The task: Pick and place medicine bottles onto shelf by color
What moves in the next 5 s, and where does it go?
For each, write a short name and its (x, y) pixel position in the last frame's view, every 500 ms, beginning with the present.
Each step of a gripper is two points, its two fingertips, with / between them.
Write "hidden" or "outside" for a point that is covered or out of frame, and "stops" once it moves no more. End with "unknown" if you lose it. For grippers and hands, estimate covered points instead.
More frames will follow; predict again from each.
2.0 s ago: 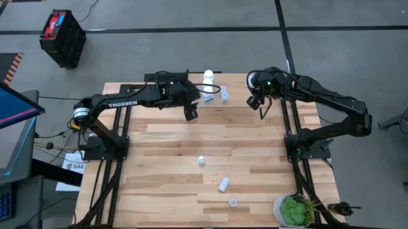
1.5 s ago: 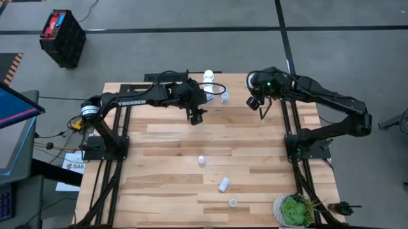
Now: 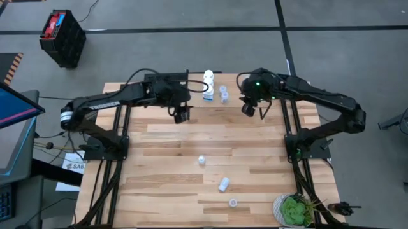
robot's left gripper: (191, 97)/(193, 106) (186, 98)/(187, 107) (186, 98)/(188, 107) (186, 98)/(188, 107) (178, 103)/(179, 111) stops
robot's right gripper: (239, 99)/(241, 94) (228, 105)/(230, 100) (226, 89)/(228, 85) (223, 76)/(226, 70) (220, 86)/(225, 77) (220, 90)/(225, 82) (219, 94)/(223, 85) (220, 92)/(225, 84) (220, 92)/(225, 84) (223, 86)/(226, 82) (222, 83)/(226, 78)

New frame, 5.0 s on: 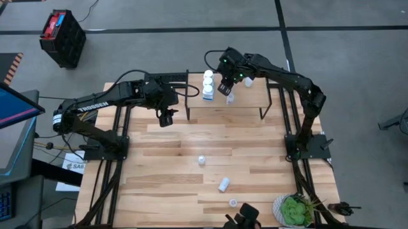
translucent small bottle: (230, 99) (230, 99) (230, 99) (230, 99) (230, 99) (230, 99) (230, 99) (228, 97) (227, 94) (226, 91) (226, 90)
robot's right gripper: (222, 83)/(226, 78) (222, 84)/(227, 77) (223, 81)/(228, 73) (238, 102)/(241, 93) (242, 114)/(244, 104) (234, 114)/(237, 107) (232, 108)/(233, 106) (230, 103)/(231, 101) (227, 100)/(228, 98) (225, 96)/(226, 95) (227, 99)/(228, 97)

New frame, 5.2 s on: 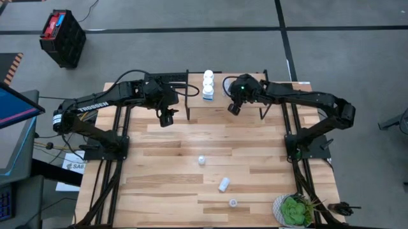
robot's left gripper: (177, 101)/(178, 110) (177, 101)/(178, 110) (177, 101)/(178, 110) (177, 101)/(178, 110) (182, 122)/(181, 131) (187, 138)/(186, 147) (186, 149)/(185, 158) (186, 155)/(184, 164) (187, 156)/(185, 166) (187, 157)/(185, 166) (182, 158)/(181, 167)
robot's right gripper: (229, 97)/(230, 95) (229, 94)/(230, 92) (229, 93)/(229, 91) (228, 106)/(228, 104) (236, 135)/(236, 133) (235, 153)/(235, 150) (227, 166)/(226, 164) (240, 190)/(240, 190) (239, 208)/(239, 205) (233, 212)/(232, 201) (236, 213)/(235, 203)

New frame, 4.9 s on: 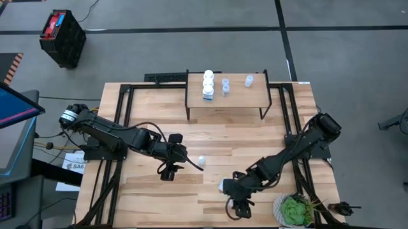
robot's left gripper: (186, 158)/(184, 167) (163, 159)/(161, 168) (155, 150)/(155, 160) (153, 144)/(154, 155) (156, 147)/(156, 157) stops
robot's right gripper: (233, 211)/(232, 201) (240, 217)/(240, 208) (233, 205)/(232, 198) (239, 203)/(239, 197) (237, 203)/(238, 198) (235, 204)/(236, 196) (234, 213)/(233, 200) (233, 213)/(233, 200) (234, 208)/(234, 196) (232, 206)/(232, 195) (232, 200)/(232, 195)

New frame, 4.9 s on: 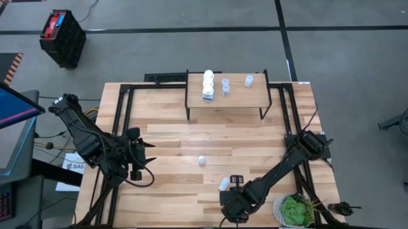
robot's right gripper: (232, 202)/(232, 197) (231, 174)/(229, 168) (228, 115)/(228, 109) (227, 101)/(227, 95) (224, 100)/(224, 95) (225, 100)/(226, 92) (224, 102)/(225, 93) (229, 103)/(230, 93) (228, 115)/(227, 108) (227, 108)/(227, 103) (226, 105)/(226, 101)

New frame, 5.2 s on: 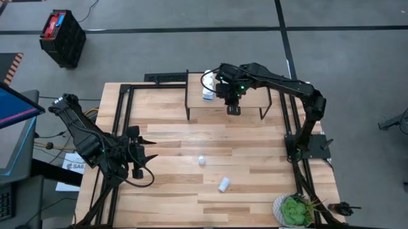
robot's left gripper: (157, 144)/(158, 154) (157, 144)/(158, 154) (170, 137)/(173, 147) (191, 153)/(191, 162) (193, 161)/(192, 170) (206, 148)/(206, 156) (218, 141)/(218, 149) (202, 154)/(198, 161) (199, 154)/(195, 160) (208, 150)/(204, 156) (223, 148)/(218, 155)
robot's right gripper: (225, 105)/(225, 100) (224, 102)/(223, 97) (242, 119)/(241, 113) (264, 140)/(263, 135) (261, 145)/(261, 140) (260, 145)/(260, 140) stops

